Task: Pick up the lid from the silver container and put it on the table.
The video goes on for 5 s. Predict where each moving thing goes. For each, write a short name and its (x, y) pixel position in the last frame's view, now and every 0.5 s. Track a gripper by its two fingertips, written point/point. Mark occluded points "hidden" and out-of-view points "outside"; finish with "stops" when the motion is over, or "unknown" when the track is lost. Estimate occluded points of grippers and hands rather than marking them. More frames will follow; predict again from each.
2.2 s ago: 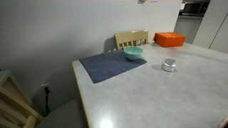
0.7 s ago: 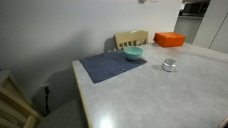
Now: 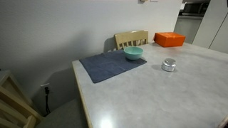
gripper: outside (218, 22)/(218, 26) (199, 24)/(198, 27) (184, 35)/(183, 37) (180, 50)/(180, 52) (171, 54)/(172, 58) (166, 54)/(166, 59) (167, 55)/(165, 60) (169, 57)/(167, 62) (170, 57)/(168, 63) (170, 59)/(168, 64)

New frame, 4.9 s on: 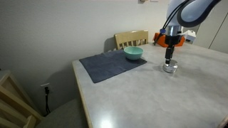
round silver lid: (172, 62) (172, 63) (172, 63) (171, 63) (171, 63) (170, 61) (172, 51) (176, 36) (178, 35) (175, 46) (172, 52)
gripper: (170, 58)/(168, 64) (172, 60)/(169, 66) (173, 63)/(171, 68) (173, 62)/(171, 67) (172, 62)/(170, 66) (171, 61)/(169, 65) (170, 52)/(169, 56) (176, 34)/(173, 37) (181, 35)/(177, 36) (178, 47)/(173, 49) (174, 54)/(170, 56)

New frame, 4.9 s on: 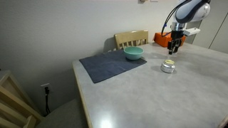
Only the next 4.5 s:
round silver lid: (173, 52) (172, 53) (170, 53) (169, 54) (169, 54) (169, 55) stops
gripper: (175, 53)/(171, 54) (173, 55)/(168, 57) (172, 55)/(168, 57) (172, 54)/(168, 56) (172, 55)/(167, 56) (171, 55)/(167, 57) (171, 56)/(167, 58) (172, 55)/(166, 58) (171, 55)/(165, 57) (168, 52)/(163, 55)

